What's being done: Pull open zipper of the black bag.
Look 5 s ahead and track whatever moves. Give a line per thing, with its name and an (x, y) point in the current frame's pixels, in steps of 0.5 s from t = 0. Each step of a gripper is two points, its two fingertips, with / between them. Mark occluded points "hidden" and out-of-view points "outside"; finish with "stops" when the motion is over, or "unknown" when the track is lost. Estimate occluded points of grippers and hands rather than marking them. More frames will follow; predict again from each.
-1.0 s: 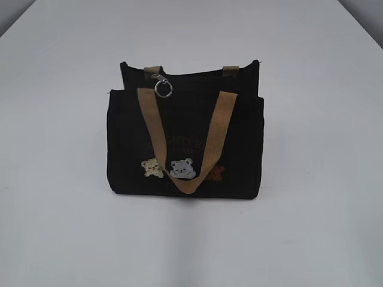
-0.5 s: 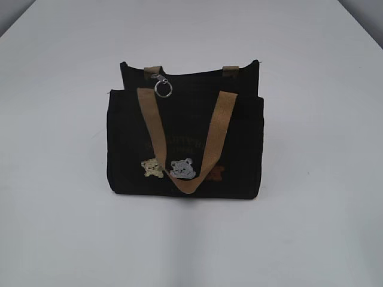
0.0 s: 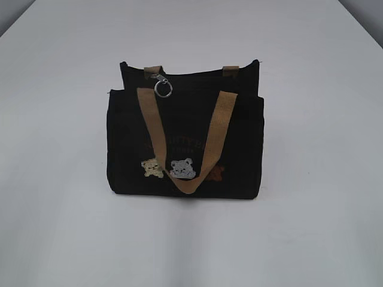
metal ring zipper pull: (162, 86) (162, 86) (163, 87) (164, 88) (176, 82) (221, 86) (250, 93) (249, 93) stops
robot's left gripper: outside (68, 106)/(82, 122) (140, 120)/(145, 127) (144, 124)/(146, 127) (145, 124)/(146, 127) (145, 124)/(146, 126) (106, 144)/(118, 148) outside outside stops
robot's right gripper: outside outside outside (225, 51)/(244, 42) (158, 86)/(168, 83) (262, 82)/(262, 82) (291, 98)/(317, 99) outside outside stops

